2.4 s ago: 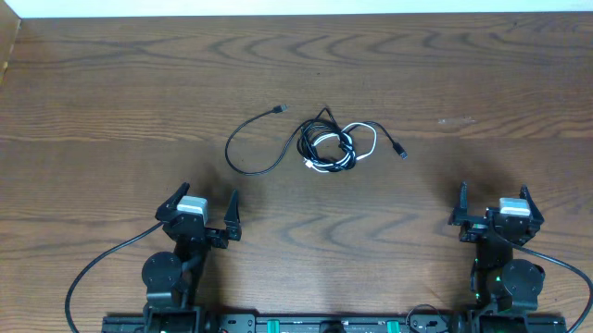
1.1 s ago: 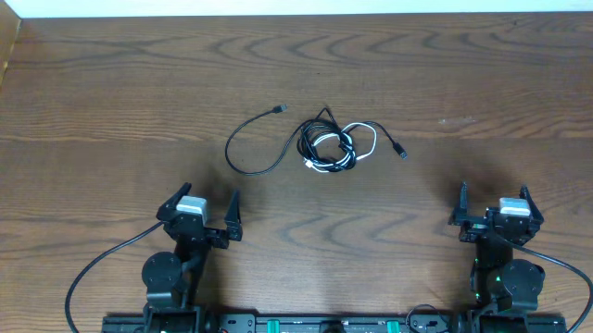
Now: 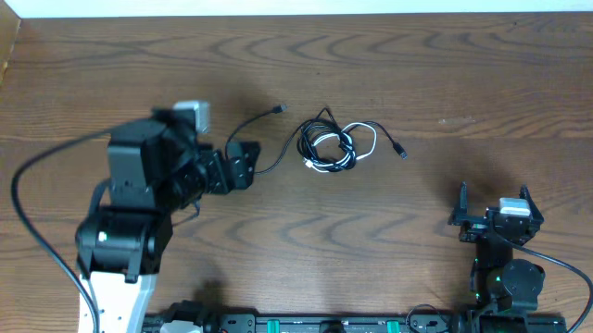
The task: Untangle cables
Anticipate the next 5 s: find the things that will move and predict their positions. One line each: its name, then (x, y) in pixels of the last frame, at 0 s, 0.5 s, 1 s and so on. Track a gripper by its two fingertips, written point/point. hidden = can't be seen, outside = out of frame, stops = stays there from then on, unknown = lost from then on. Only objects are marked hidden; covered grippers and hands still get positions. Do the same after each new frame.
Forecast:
black cable: (316, 142) (316, 142) (316, 142) (316, 142) (317, 142) (323, 147) (325, 156) (322, 167) (322, 172) (323, 173) (327, 164)
white cable: (339, 149) (339, 149) (339, 149) (339, 149) (339, 150) (339, 156) (335, 166) (327, 180) (325, 185) (325, 185) (330, 176)
robot's left gripper: (217, 139)/(263, 143) (262, 121)/(305, 135) (283, 140)/(327, 136) (302, 171)/(327, 138) (331, 168)/(333, 167) (319, 170)/(321, 169) (305, 173)/(307, 172) (297, 185)/(300, 184) (296, 188)/(298, 187) (297, 185)/(299, 185) (304, 169)/(306, 168)

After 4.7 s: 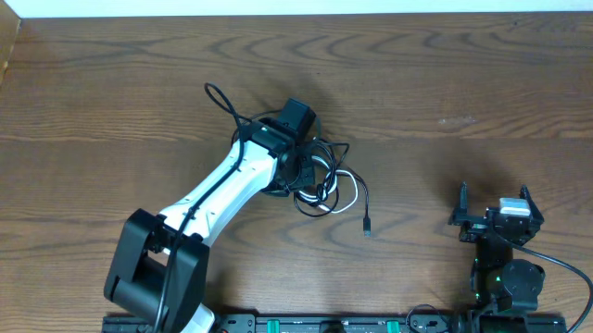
black cable: (323, 173) (329, 158) (328, 153) (333, 152) (337, 151) (342, 151) (344, 156) (340, 160) (339, 157) (338, 151) (361, 161)
white cable: (325, 185) (334, 169) (334, 166) (338, 167) (343, 168) (347, 169) (349, 175) (342, 179) (341, 177) (342, 171) (364, 180)
robot's left gripper: (299, 182)/(301, 181) (305, 164)/(307, 164) (304, 159)/(307, 159) (309, 161)/(311, 161) (309, 155)/(312, 155) (321, 157)/(324, 157) (328, 169)/(331, 169) (318, 162)/(320, 163) (317, 162)/(320, 162) (315, 160)/(318, 159) (343, 168)/(346, 168)
robot's right gripper: (464, 183)/(519, 188) (464, 183)/(519, 188) (464, 183)/(519, 188) (464, 183)/(519, 188) (463, 183)/(519, 188) (463, 183)/(518, 188) (463, 183)/(518, 188) (463, 183)/(518, 188) (417, 198)/(449, 188) (416, 203)/(425, 195) (415, 205)/(414, 202)

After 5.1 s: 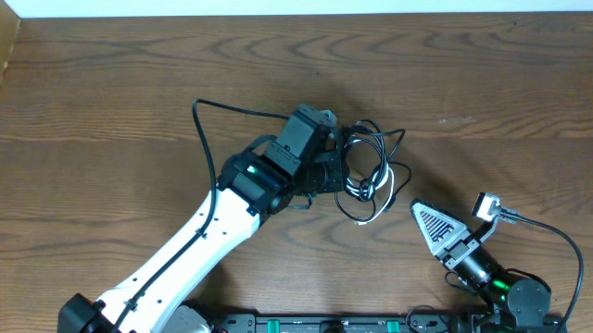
black cable: (367, 164) (385, 173) (393, 182) (399, 182) (396, 174) (377, 137) (347, 133) (322, 138) stops
white cable: (370, 183) (385, 194) (393, 203) (396, 200) (392, 188) (376, 150) (347, 149) (322, 157) stops
robot's left gripper: (346, 171)/(349, 170) (364, 182)/(366, 182) (375, 191)/(378, 192) (377, 189)/(379, 189) (375, 175)/(378, 175) (357, 135)/(360, 136) (305, 103)/(308, 103) (274, 137)/(311, 131) (281, 145)/(316, 137) (300, 154)/(321, 140) (308, 155)/(311, 153)

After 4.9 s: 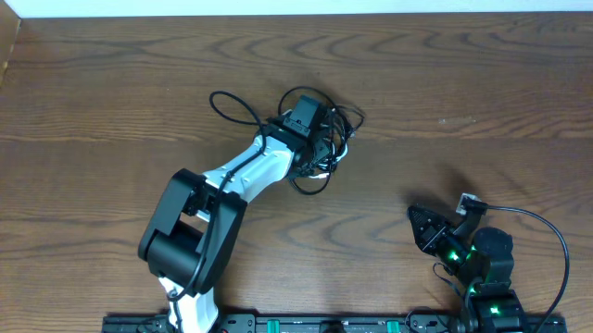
black cable: (323, 139) (335, 140) (347, 141) (359, 145) (369, 156) (364, 162) (363, 160) (367, 162) (372, 165) (377, 168) (380, 167)
white cable: (322, 155) (330, 153) (339, 151) (349, 152) (360, 160) (362, 164) (362, 163) (366, 167) (370, 170) (378, 171) (381, 173)
robot's left gripper: (309, 158)/(317, 153) (312, 149)/(313, 149) (323, 129)/(324, 129) (352, 135)/(353, 135) (357, 142)/(358, 141) (356, 142)/(357, 139) (355, 140)/(355, 138) (358, 143)/(358, 141) (377, 159)/(379, 157) (391, 161)/(392, 160) (392, 162)/(394, 160)
robot's right gripper: (410, 209)/(413, 210) (411, 210)/(413, 212) (411, 206)/(418, 209) (399, 206)/(408, 210) (396, 212)/(411, 218) (399, 210)/(409, 218) (405, 192)/(407, 200) (407, 189)/(406, 200) (405, 181)/(403, 192) (399, 185)/(397, 194) (402, 184)/(403, 193)

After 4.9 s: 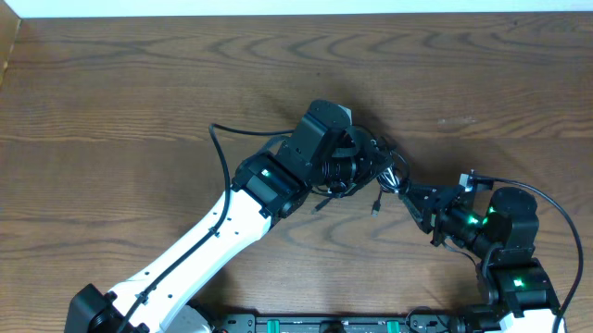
black cable: (379, 168) (384, 163) (388, 161) (392, 161) (395, 164) (414, 166) (412, 176) (411, 180) (399, 186) (392, 180) (380, 185)
white cable: (381, 173) (382, 170) (383, 165) (383, 162) (387, 165) (406, 169) (408, 177) (410, 181) (400, 189) (385, 179) (371, 186)
robot's left gripper: (393, 162)/(394, 161) (390, 158)/(392, 157) (389, 158)/(391, 158) (385, 161)/(387, 162) (386, 162)/(387, 162) (412, 170)/(413, 170) (413, 175)/(414, 175) (416, 174)/(417, 175) (362, 121)/(363, 121) (334, 150)/(360, 154) (331, 154)/(350, 165)
robot's right gripper: (401, 185)/(401, 190) (401, 185)/(406, 206) (399, 182)/(406, 211) (400, 180)/(406, 208) (408, 175)/(414, 203) (417, 171)/(422, 192) (426, 175)/(429, 181) (430, 181)/(430, 181) (446, 194)/(446, 194) (436, 177)/(436, 177) (401, 179)/(401, 179)

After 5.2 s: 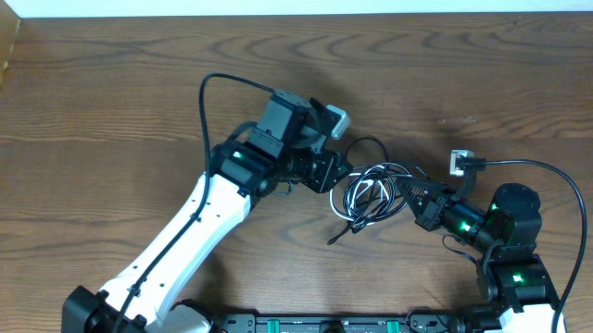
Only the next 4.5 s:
white cable: (365, 192) (365, 194) (363, 193) (356, 188) (344, 181) (350, 180) (377, 187) (376, 189) (370, 194) (374, 185)
robot's left gripper: (338, 160)/(352, 169) (330, 174)/(344, 183) (342, 185)/(345, 187) (320, 168)/(322, 169) (293, 148)/(295, 149) (270, 138)/(273, 138) (302, 167)/(333, 164) (342, 186)/(370, 193) (350, 183)/(378, 190) (371, 187)/(372, 187)
robot's right gripper: (398, 180)/(398, 180) (397, 180)/(397, 180) (398, 179)/(398, 179) (407, 183)/(407, 183) (423, 200)/(423, 200) (431, 189)/(431, 189) (422, 180)/(422, 180) (420, 181)/(420, 181) (408, 185)/(408, 185) (401, 183)/(401, 183)

